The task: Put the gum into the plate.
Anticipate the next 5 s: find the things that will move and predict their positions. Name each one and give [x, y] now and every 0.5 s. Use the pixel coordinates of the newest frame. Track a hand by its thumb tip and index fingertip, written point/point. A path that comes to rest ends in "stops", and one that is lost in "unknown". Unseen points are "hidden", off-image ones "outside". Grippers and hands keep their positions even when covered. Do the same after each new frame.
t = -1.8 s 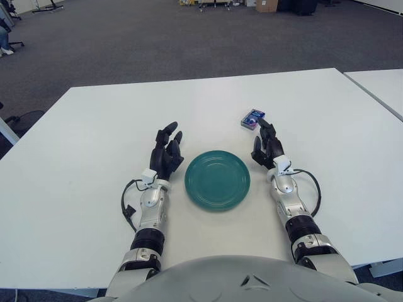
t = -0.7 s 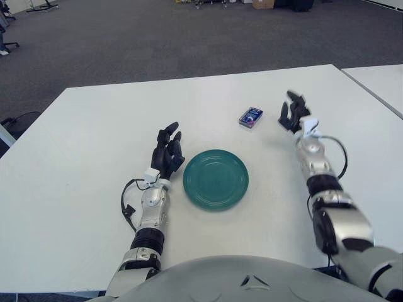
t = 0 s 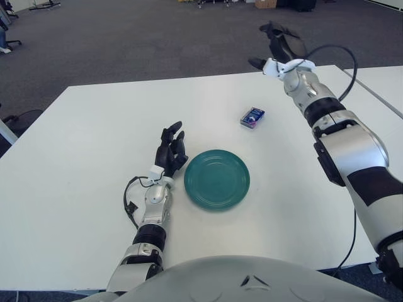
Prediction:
blue gum pack: [252, 118] [252, 118] [252, 118] [252, 118] [252, 118] [252, 118] [252, 118] [260, 120] [264, 125] [267, 136] [268, 148]
right robot hand: [249, 60]/[260, 28] [239, 77]/[245, 43] [244, 105]/[248, 75] [249, 129]/[251, 103] [251, 140]/[253, 113] [251, 140]/[254, 115] [254, 140]/[256, 117] [270, 143]/[263, 118] [280, 151]/[268, 122] [288, 163]/[271, 132] [292, 179]/[271, 145]

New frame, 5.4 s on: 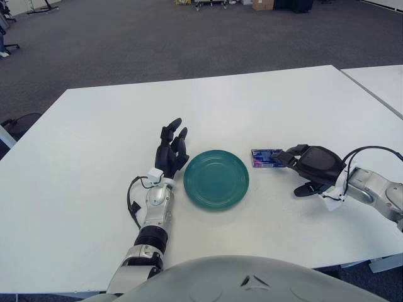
right robot hand: [295, 193]/[271, 157] [291, 185]/[268, 149] [288, 178]/[266, 141] [284, 169]/[264, 130] [278, 153]/[262, 104] [258, 139]/[251, 97] [251, 149]/[242, 112] [251, 155]/[243, 121] [253, 161]/[243, 126] [256, 161]/[246, 126] [258, 162]/[248, 128]

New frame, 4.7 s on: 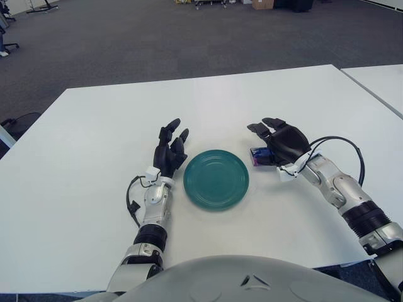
blue gum pack: [268, 157] [268, 157] [267, 152] [265, 147] [263, 144] [264, 148] [264, 152] [269, 162] [273, 121] [253, 122] [242, 137]
right robot hand: [257, 161]/[247, 126] [259, 163]/[248, 128] [257, 160]/[249, 128] [255, 156]/[249, 127] [253, 154]/[249, 128] [255, 159]/[250, 136] [257, 165]/[251, 144] [264, 175]/[255, 154] [264, 131]/[261, 111] [246, 134]/[241, 111] [237, 152]/[228, 128]

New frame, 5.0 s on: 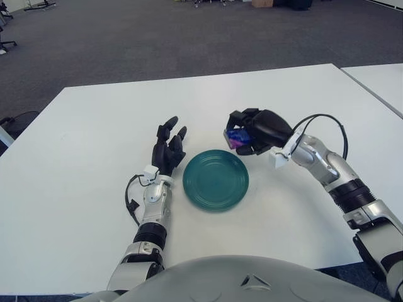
blue gum pack: [242, 137] [237, 152] [233, 168] [230, 171] [228, 170] [222, 173] stops
left robot hand: [178, 135]/[177, 117] [175, 134]/[174, 117] [172, 134]/[171, 116] [171, 133]/[170, 116] [169, 133]/[169, 115] [166, 133]/[168, 114] [168, 134]/[168, 111] [170, 132]/[170, 110] [170, 132]/[171, 112] [171, 134]/[172, 114] [172, 135]/[174, 115]
right robot hand: [237, 152]/[228, 128] [235, 168]/[223, 144] [233, 184]/[218, 160] [232, 186]/[215, 161] [231, 185]/[213, 157] [233, 183]/[205, 151] [235, 182]/[201, 145] [242, 160]/[218, 120] [253, 144]/[239, 105] [262, 144]/[255, 104] [263, 142]/[257, 107]

